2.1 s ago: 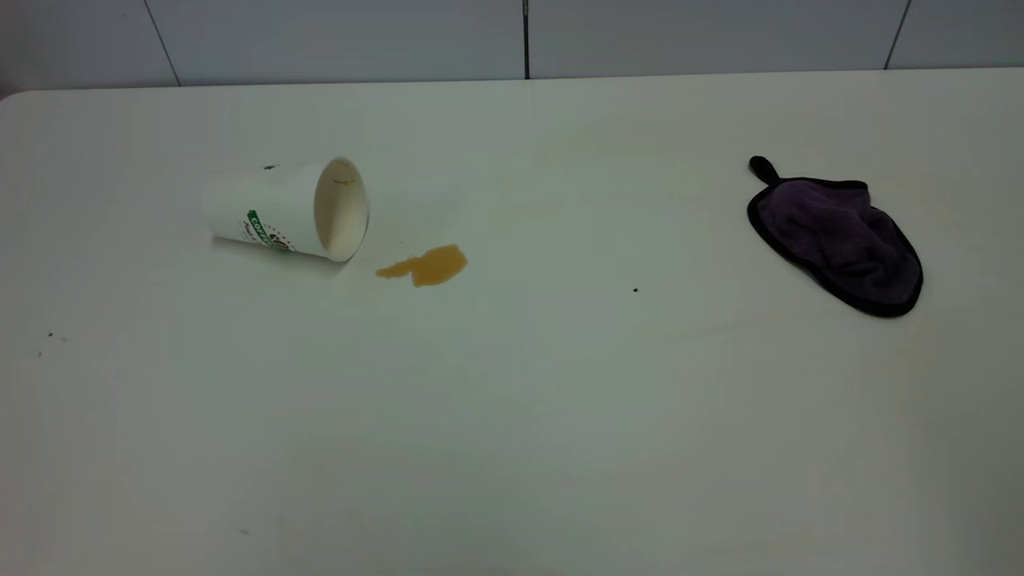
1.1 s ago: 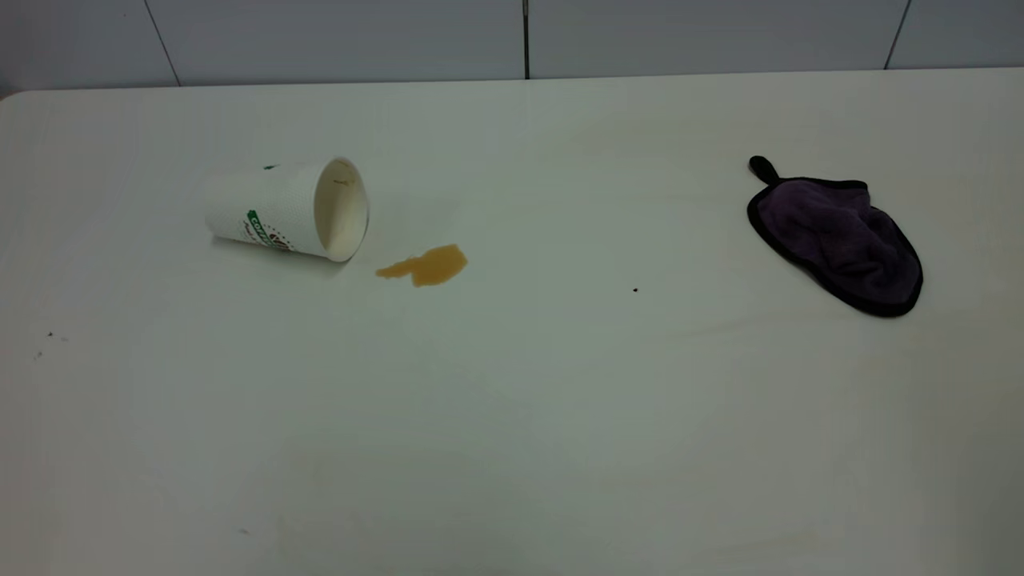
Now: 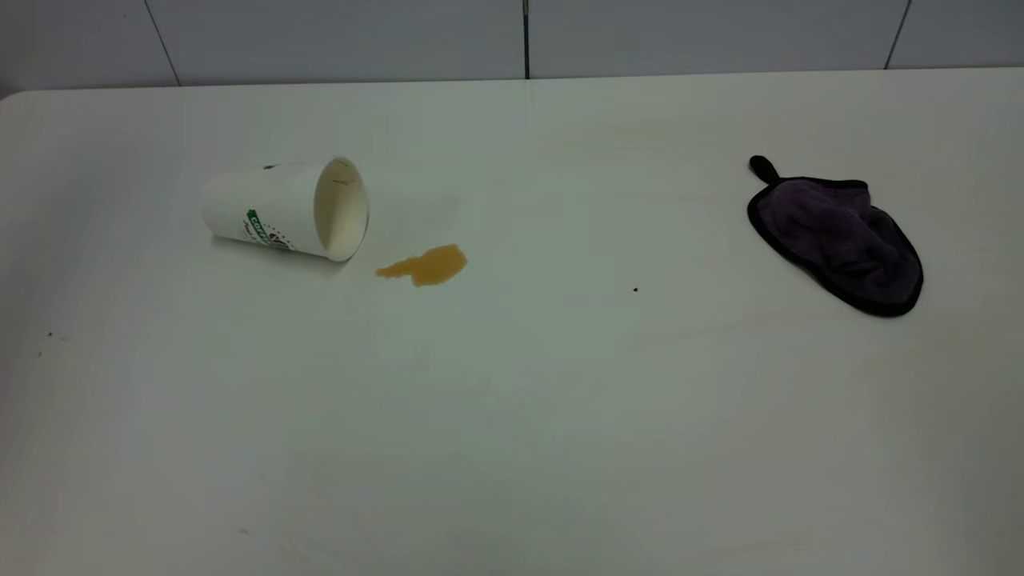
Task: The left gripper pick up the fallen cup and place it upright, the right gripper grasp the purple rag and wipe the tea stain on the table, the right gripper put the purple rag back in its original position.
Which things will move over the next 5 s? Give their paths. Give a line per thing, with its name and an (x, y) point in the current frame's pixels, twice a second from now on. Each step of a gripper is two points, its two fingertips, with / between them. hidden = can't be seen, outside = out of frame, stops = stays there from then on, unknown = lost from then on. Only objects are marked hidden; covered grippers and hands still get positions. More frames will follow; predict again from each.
white paper cup: (288, 210) (288, 210) (288, 210) (288, 210) (269, 190) (273, 58) (266, 116) (302, 154) stops
robot's left gripper: outside outside/(143, 46) (273, 76)/(348, 131) (299, 127)/(357, 176) (254, 137)/(259, 141) outside (209, 61)/(209, 61) (247, 109)/(250, 109) (211, 77)/(276, 78) outside outside

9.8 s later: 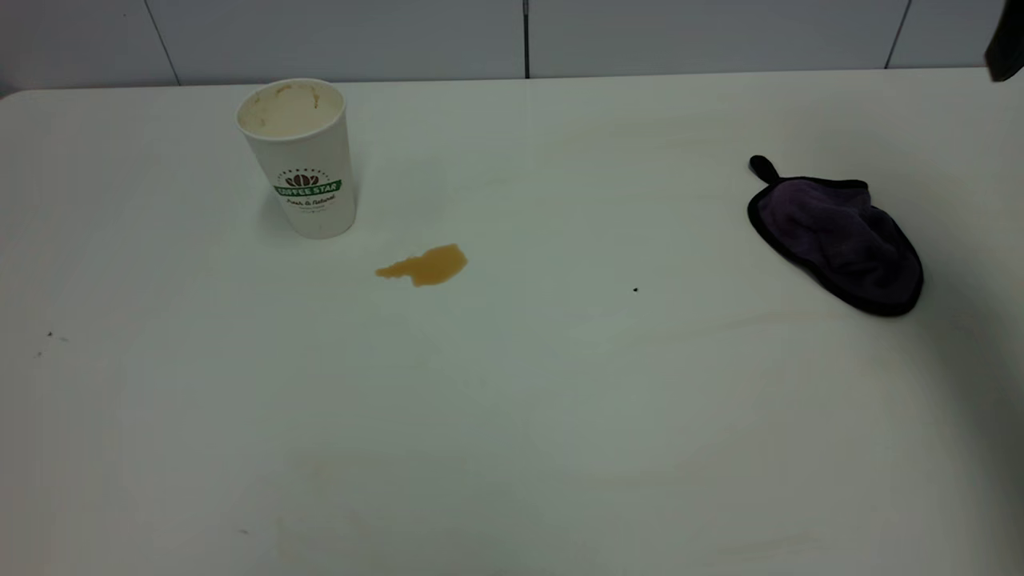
purple rag with black trim: (837, 240) (837, 240) (837, 240) (803, 241) (636, 236) (514, 241) (449, 261) (399, 301) (423, 313) (539, 278) (694, 221)
robot's right gripper: (1000, 65)/outside (890, 168)/(965, 166) (846, 216)/(912, 212) (830, 247)/(857, 245) (616, 230)/(623, 228) (512, 233)/(519, 231) (451, 255)/(458, 254) (390, 294)/(399, 292) (404, 326)/(414, 324) (557, 285)/(567, 283) (714, 231)/(725, 230)

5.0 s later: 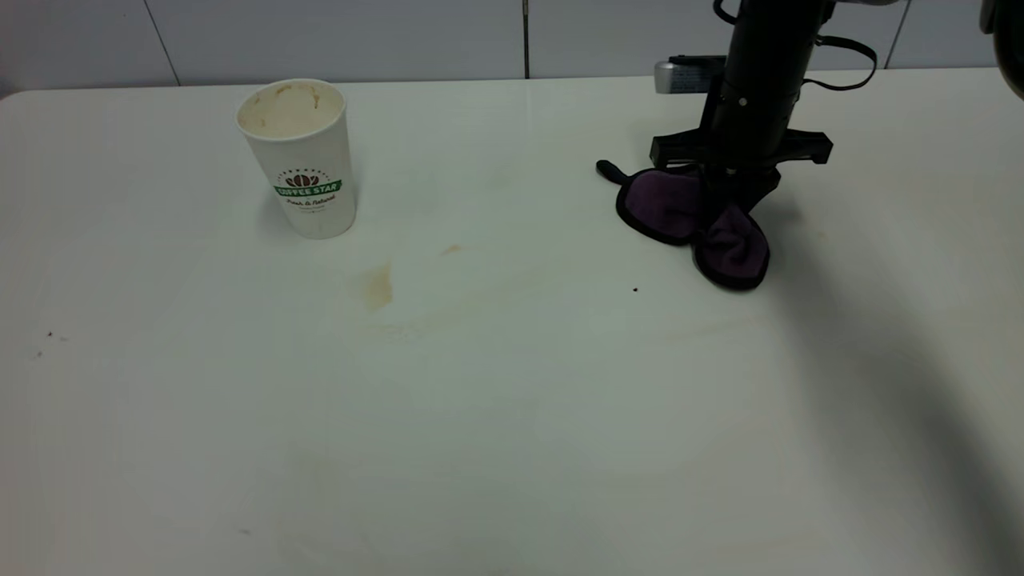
purple rag with black trim: (693, 221) (557, 244) (413, 284) (503, 266) (662, 229) (782, 205) (813, 205) stops
robot's right gripper: (713, 232)/(723, 231) (565, 231)/(575, 231) (398, 280)/(409, 279) (401, 273)/(412, 272) (671, 217)/(682, 216) (813, 216)/(826, 216) (810, 132)/(885, 120) outside outside stops

